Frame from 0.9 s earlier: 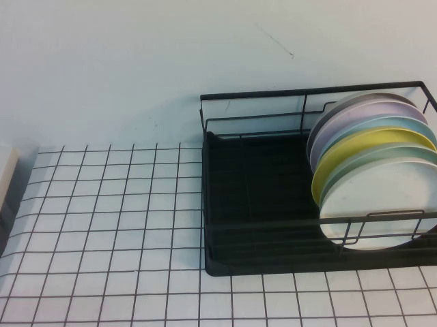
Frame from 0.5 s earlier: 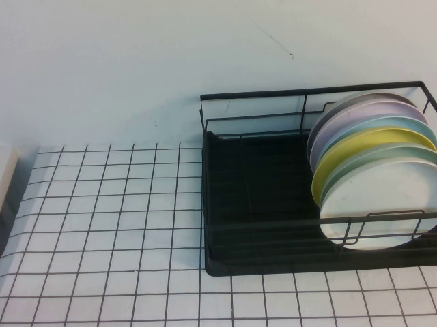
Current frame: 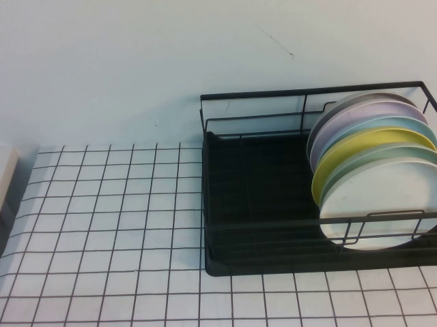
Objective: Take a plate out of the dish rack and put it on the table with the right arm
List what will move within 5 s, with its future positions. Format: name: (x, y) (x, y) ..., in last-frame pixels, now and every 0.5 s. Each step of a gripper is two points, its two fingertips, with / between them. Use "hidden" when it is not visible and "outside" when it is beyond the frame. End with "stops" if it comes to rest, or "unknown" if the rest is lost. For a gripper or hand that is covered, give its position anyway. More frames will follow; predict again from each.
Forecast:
white plate: (386, 204) (386, 204) (386, 204) (386, 204) (386, 204) (386, 204) (386, 204) (387, 213) (389, 230) (390, 246) (353, 314)
black robot gripper: outside outside outside outside outside (421, 146)/(423, 170) (417, 149)/(418, 172) outside outside outside (403, 319)/(399, 312)

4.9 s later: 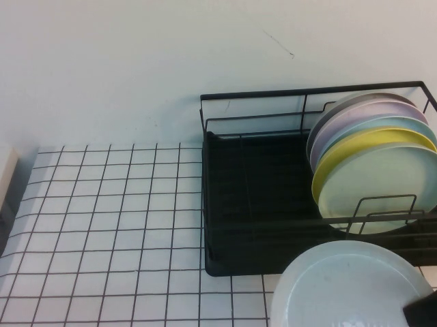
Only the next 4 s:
white plate: (355, 314) (343, 316) (341, 322) stops
black robot gripper: (407, 317)/(403, 309) (387, 326)/(383, 321) outside outside outside outside outside outside outside

